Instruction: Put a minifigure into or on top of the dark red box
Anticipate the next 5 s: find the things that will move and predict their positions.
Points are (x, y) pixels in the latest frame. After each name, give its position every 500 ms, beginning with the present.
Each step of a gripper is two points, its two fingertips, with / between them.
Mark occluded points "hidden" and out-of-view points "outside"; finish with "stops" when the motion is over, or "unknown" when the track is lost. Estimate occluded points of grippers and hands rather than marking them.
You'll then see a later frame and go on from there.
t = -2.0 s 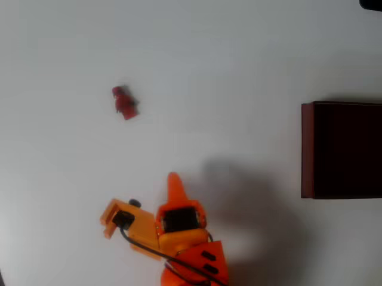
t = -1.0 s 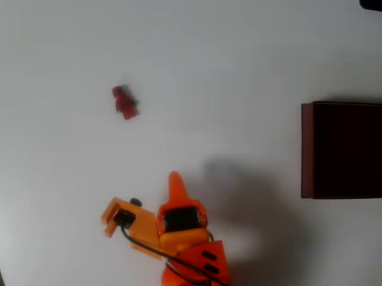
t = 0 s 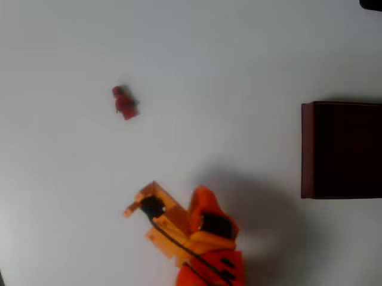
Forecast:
orange robot gripper: (196, 192)/(201, 187) (174, 191)/(185, 182) (153, 191)/(169, 176) (132, 190)/(153, 171) (112, 169)/(130, 151) (112, 144)/(134, 129) (113, 126)/(140, 115) (112, 114)/(137, 102) (114, 109)/(136, 96) (117, 107)/(136, 96) (117, 107)/(134, 97)

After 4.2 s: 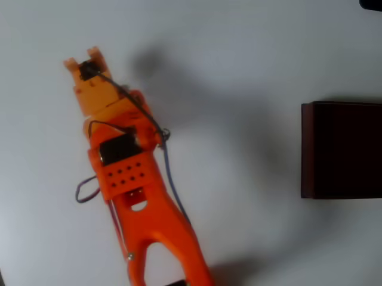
red minifigure: (125, 103) hidden hidden hidden hidden hidden hidden hidden (224, 189) (280, 215) (337, 187)
orange robot gripper: (116, 108)/(137, 95) (117, 107)/(135, 96) (117, 107)/(133, 97) (118, 106)/(131, 98) (119, 107)/(131, 100) (119, 108)/(131, 101) (143, 129)/(156, 120) (173, 155)/(188, 142) (216, 182)/(230, 171) (279, 199)/(291, 200) (333, 176)/(345, 174)

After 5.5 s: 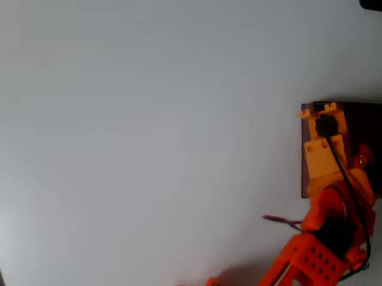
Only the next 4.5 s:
orange robot gripper: (350, 153)/(364, 146) (346, 155)/(365, 143) (337, 161)/(360, 148) (284, 165)/(304, 149) (213, 188)/(228, 169) (190, 203)/(198, 184) (186, 211)/(190, 204) (182, 212)/(184, 208) (177, 213)/(178, 208) (177, 213)/(178, 208)

